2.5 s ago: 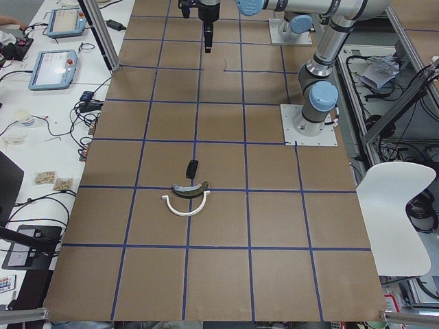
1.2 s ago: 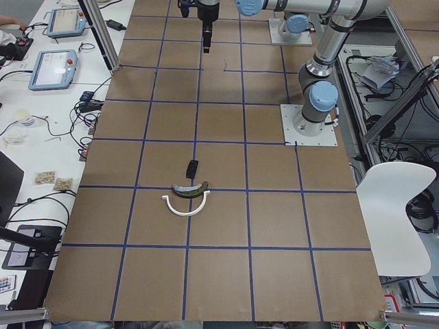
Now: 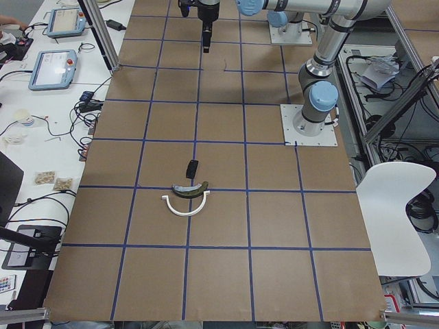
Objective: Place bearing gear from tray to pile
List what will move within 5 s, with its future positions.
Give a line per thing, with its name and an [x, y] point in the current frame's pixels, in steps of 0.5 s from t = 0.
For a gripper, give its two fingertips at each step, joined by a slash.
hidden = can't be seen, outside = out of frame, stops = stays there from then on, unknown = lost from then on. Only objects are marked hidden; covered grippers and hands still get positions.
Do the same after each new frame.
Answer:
robot's right gripper: outside outside outside outside outside outside outside outside outside outside [214, 25]/[216, 23]

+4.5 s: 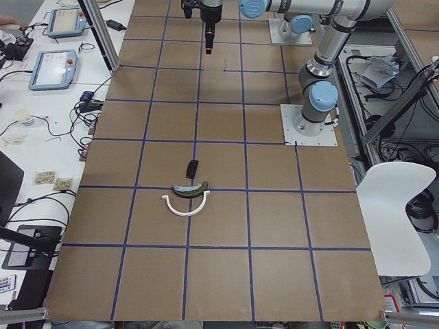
small black bearing gear: hidden hidden hidden [187, 87] [184, 92] [183, 94] [183, 94] [183, 94] [182, 95] [180, 97] [173, 104]
robot's left gripper: [209, 54]/[209, 40] [209, 54]/[209, 40] [209, 55]/[209, 40] [209, 55]/[209, 41] [207, 56]/[208, 42] [191, 73]/[193, 61] [179, 94]/[181, 81] [177, 100]/[182, 88] [180, 101]/[183, 89] [182, 98]/[183, 94] [176, 102]/[177, 99]
robot's right gripper: outside [214, 28]/[215, 26] [208, 38]/[210, 34] [195, 12]/[200, 3] outside outside outside outside outside outside outside

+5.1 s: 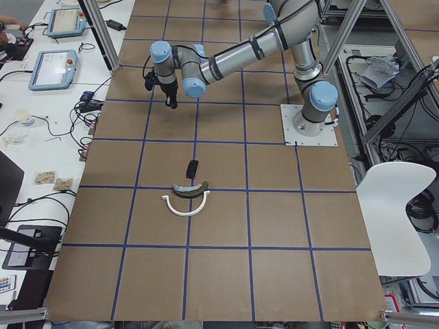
small black bearing gear: [171, 106] [186, 134] [200, 163] [211, 171] [220, 173] stops
robot's left gripper: [175, 108]/[175, 104] [192, 153]/[192, 148] [205, 167]/[205, 162] [207, 168]/[207, 163] [201, 166]/[201, 151] [191, 138]/[191, 122] [189, 119]/[188, 104] [189, 100]/[187, 86] [194, 92]/[191, 79] [215, 89]/[211, 79] [225, 99]/[218, 90]
robot's right gripper: outside outside outside outside outside [220, 20]/[220, 19] [216, 48]/[217, 47] [210, 45]/[211, 41] [207, 9]/[209, 2] outside outside

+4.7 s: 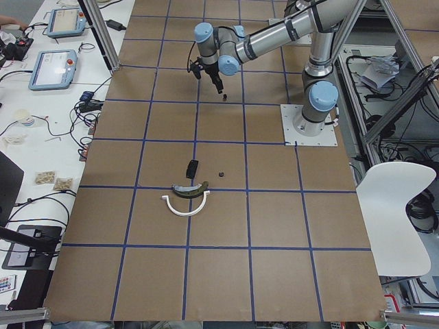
small black bearing gear: [225, 97] [225, 97] [225, 97] [223, 99] [221, 101] [219, 109] [215, 131] [211, 153] [208, 164] stops
robot's left gripper: [220, 93]/[215, 84] [227, 101]/[219, 92] [230, 101]/[222, 92] [229, 102]/[222, 94] [224, 100]/[222, 97] [219, 114]/[218, 111] [225, 152]/[225, 148] [212, 161]/[212, 157] [211, 165]/[211, 161] [210, 168]/[211, 159] [204, 144]/[205, 132]

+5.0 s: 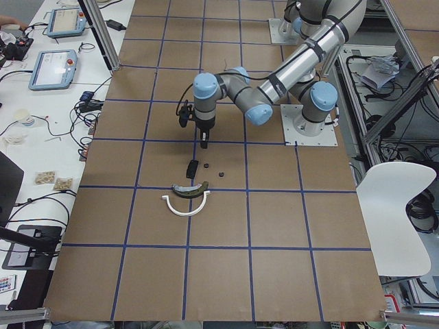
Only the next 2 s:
robot's left gripper: [205, 149]/[206, 136] [196, 90]/[197, 78] [206, 57]/[207, 43] [214, 49]/[215, 35] [209, 49]/[211, 35]

